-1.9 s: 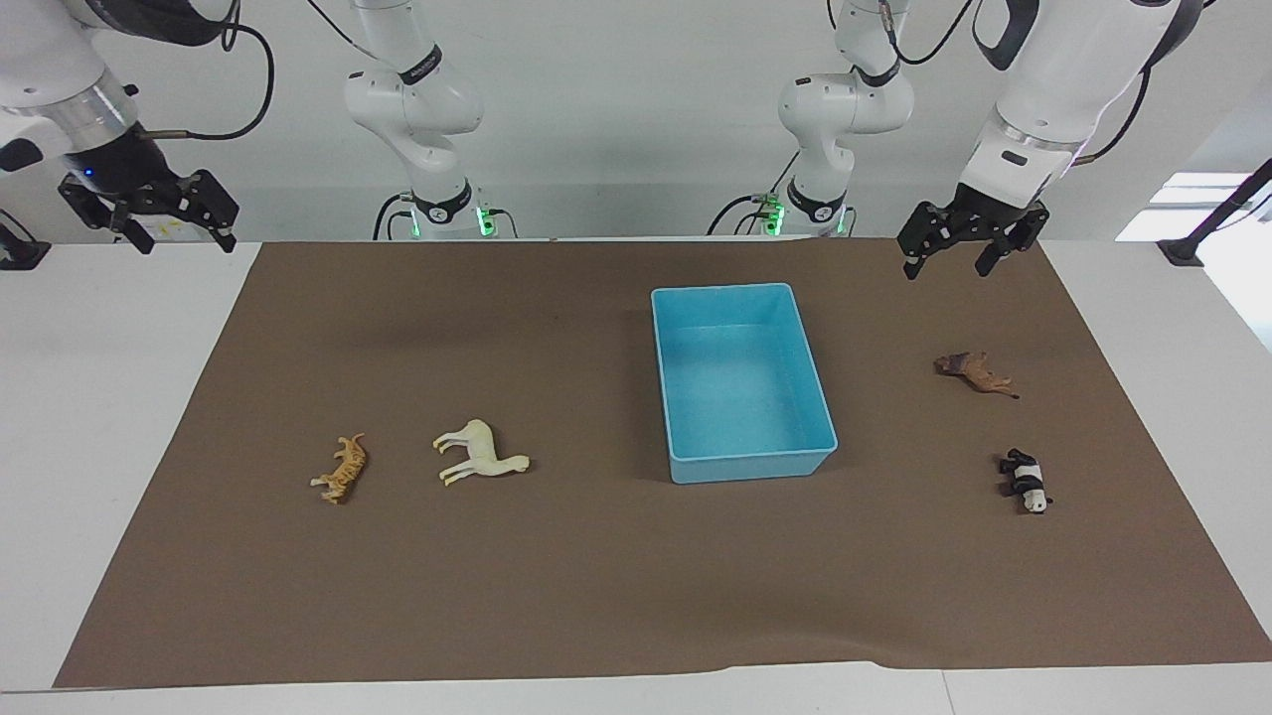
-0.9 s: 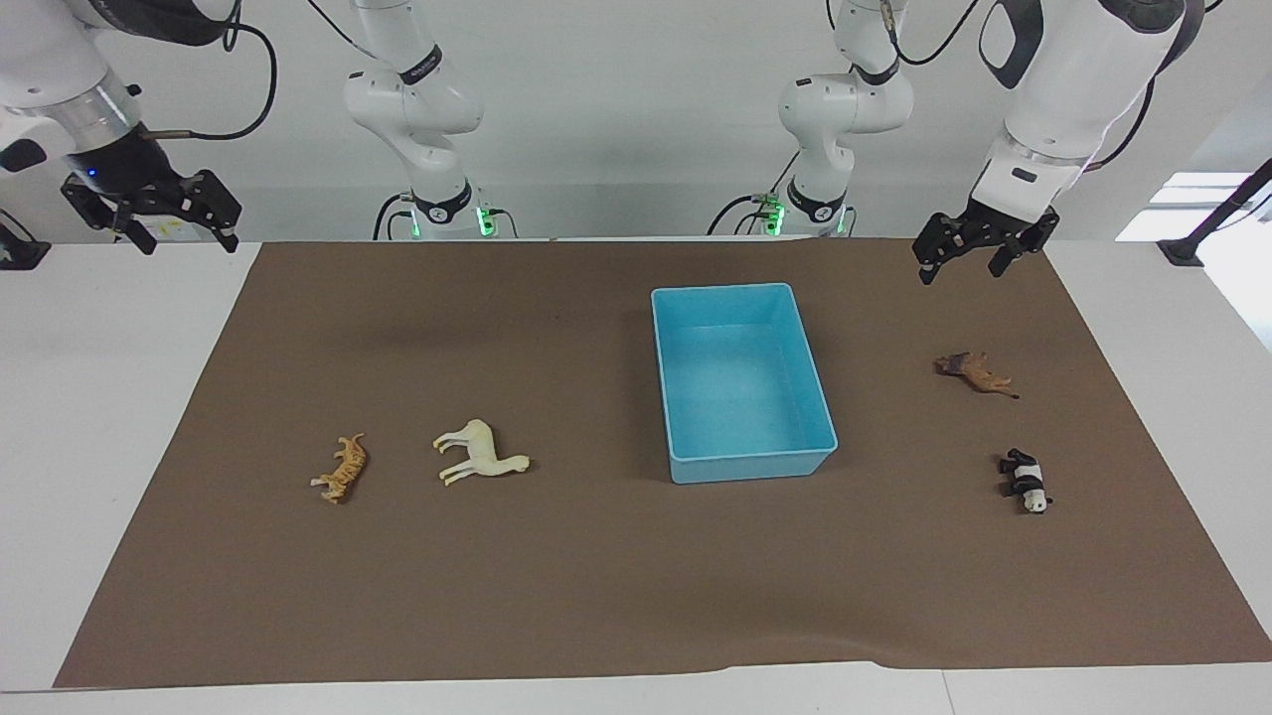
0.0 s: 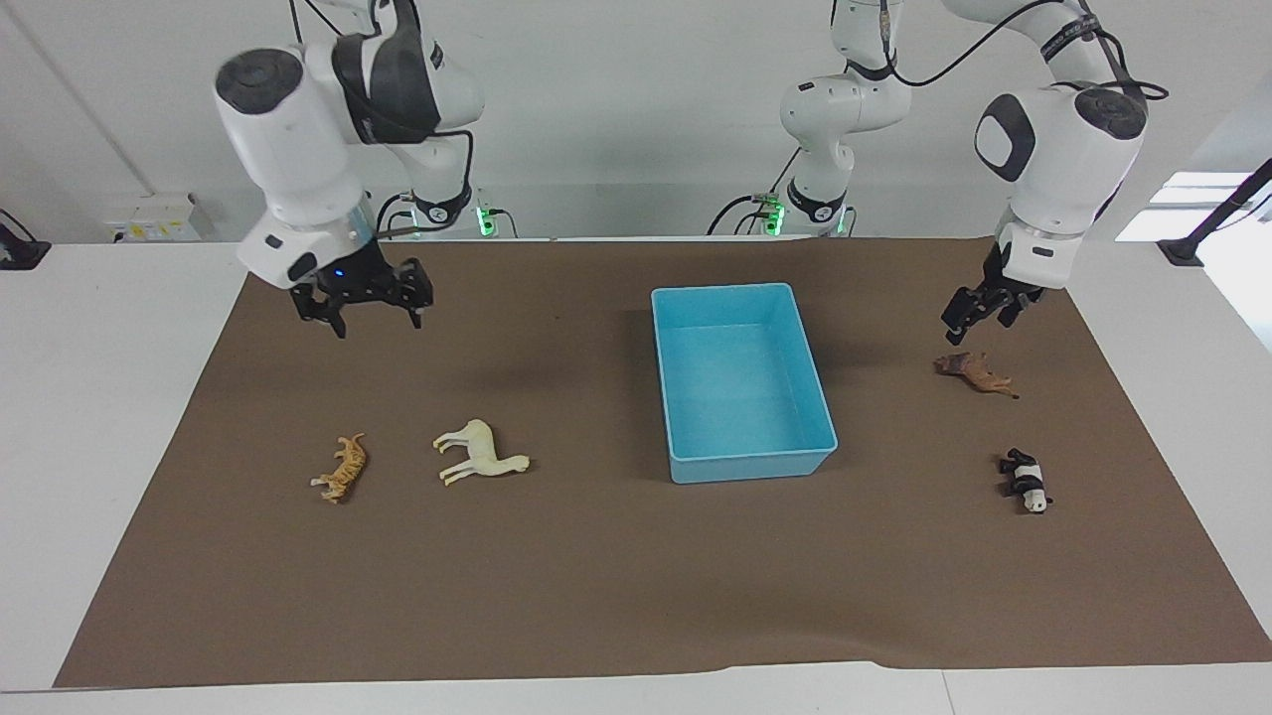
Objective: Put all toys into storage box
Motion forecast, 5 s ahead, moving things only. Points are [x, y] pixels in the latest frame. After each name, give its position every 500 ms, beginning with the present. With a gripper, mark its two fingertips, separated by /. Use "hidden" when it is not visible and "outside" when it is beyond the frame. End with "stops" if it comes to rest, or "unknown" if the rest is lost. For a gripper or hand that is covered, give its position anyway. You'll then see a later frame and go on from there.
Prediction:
cream toy horse: [477, 453] [477, 453] [477, 453] [481, 456] [462, 449] [433, 439] [380, 396] [378, 393] [378, 393] [539, 361] [691, 366]
brown toy lion: [974, 371] [974, 371] [977, 373] [979, 373] [985, 373] [992, 371] [903, 362] [823, 358] [738, 370] [715, 355] [715, 350]
robot's left gripper: [961, 354]/[1001, 332] [980, 379]/[1014, 356] [977, 386]/[1010, 364] [963, 386]/[995, 365] [970, 384]/[981, 377] [989, 386]/[1002, 378] [891, 377]/[904, 367] [769, 368]/[784, 359] [740, 366]/[777, 347] [882, 384]/[938, 377] [955, 479]/[1023, 486]
robot's right gripper: [393, 378]/[459, 370] [424, 432]/[484, 418] [452, 454]/[508, 438] [465, 463]/[500, 452] [470, 462]/[495, 455] [418, 437]/[446, 431] [362, 390]/[394, 385] [363, 390]/[395, 385] [365, 390]/[397, 385] [524, 357]/[554, 354] [681, 368]/[707, 367]

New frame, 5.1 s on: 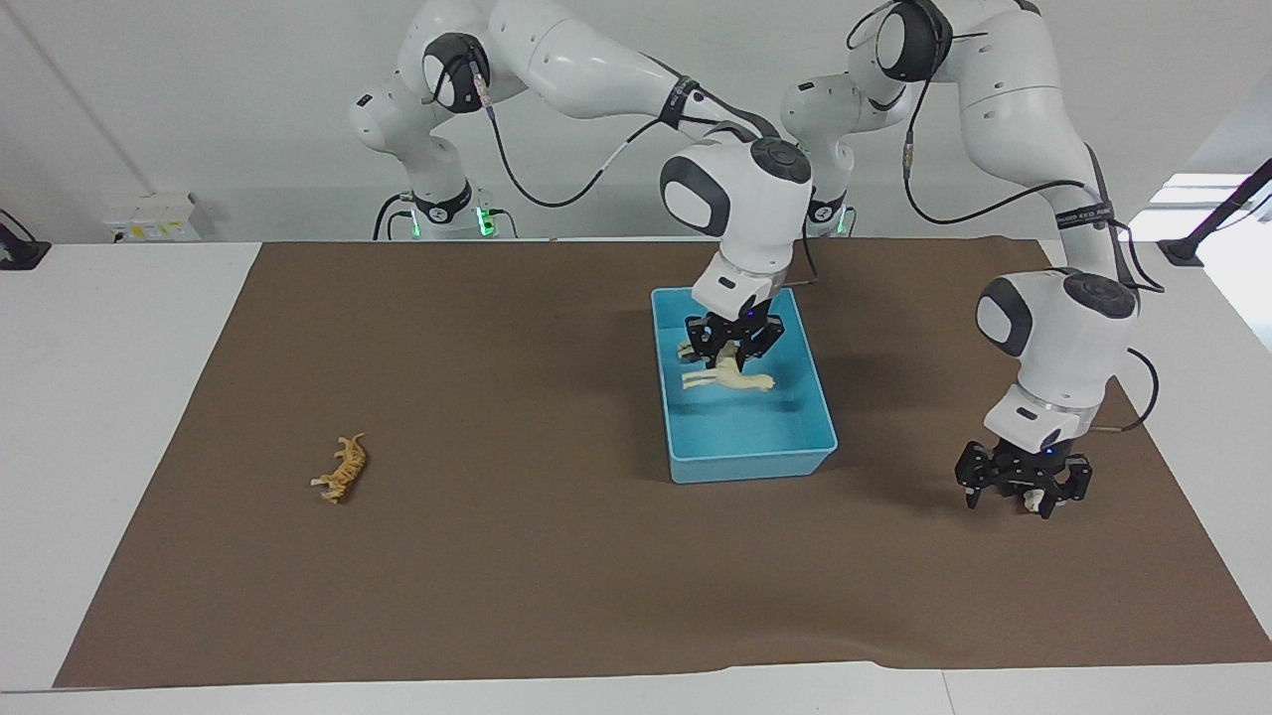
cream toy horse: [725, 371] [734, 377] [715, 401] stops
orange toy tiger: [344, 469] [344, 469] [344, 469] [344, 469] [344, 469] [344, 469] [346, 471] [362, 451] [461, 420] [692, 373] [740, 375]
black and white toy panda: [1026, 481] [1025, 480] [1024, 478] [1017, 476] [982, 484] [917, 452] [813, 398] [780, 408] [783, 423] stops
robot's left gripper: [968, 499]/[1036, 507] [1031, 496]/[1099, 504] [994, 491]/[1051, 496] [995, 493]/[1045, 497] [991, 507]/[995, 507] [913, 489]/[917, 489] [773, 410]/[777, 410] [783, 388]/[823, 382] [871, 328]/[926, 314] [898, 247]/[962, 236] [918, 225]/[984, 220]
robot's right gripper: [705, 371]/[730, 371] [694, 363]/[744, 367] [508, 361]/[578, 375] [319, 442]/[375, 466] [296, 460]/[341, 486] [318, 476]/[361, 500] [337, 489]/[359, 500] [342, 468]/[366, 480] [490, 419]/[519, 430] [693, 380]/[723, 386] [714, 377]/[754, 387]

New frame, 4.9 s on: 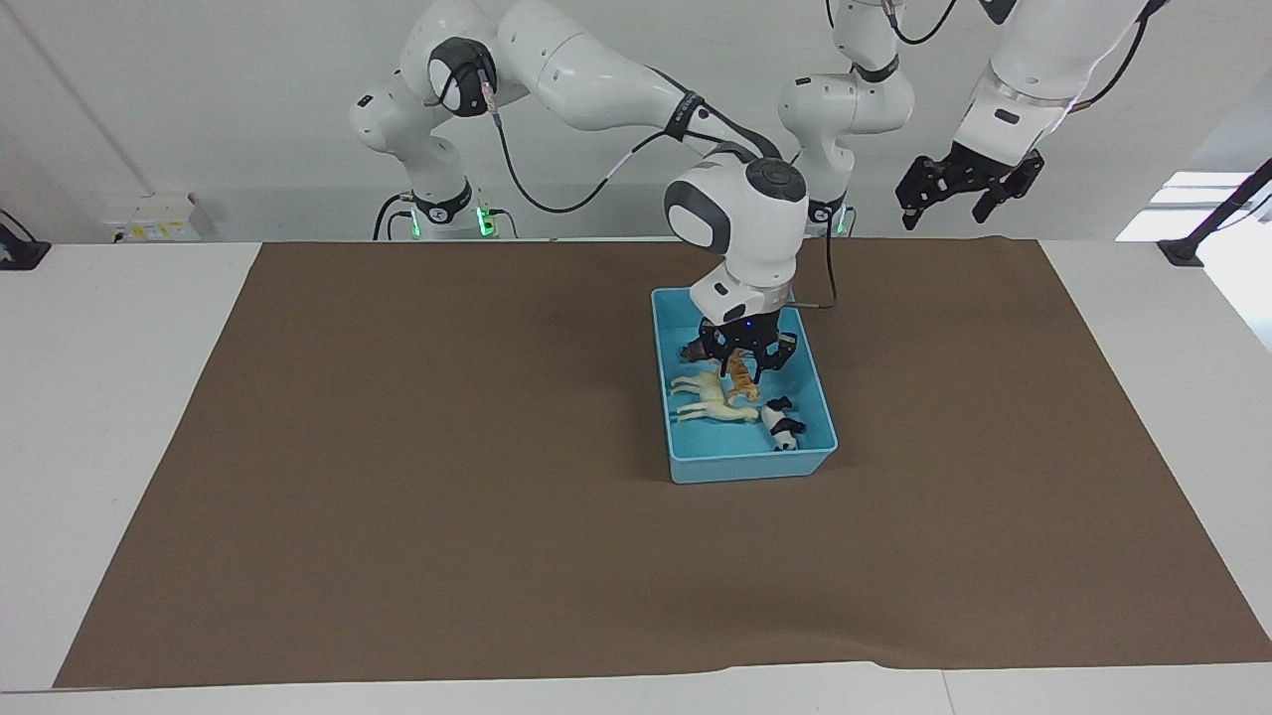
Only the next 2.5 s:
robot's left gripper: [913, 224]/[978, 216] [920, 239]/[986, 234] [926, 248]/[992, 243] [923, 261]/[989, 257] stops
robot's right gripper: [723, 376]/[755, 383] [653, 381]/[713, 400] [432, 390]/[504, 405] [252, 385]/[330, 393] [168, 267]/[243, 268] [141, 247]/[216, 255]

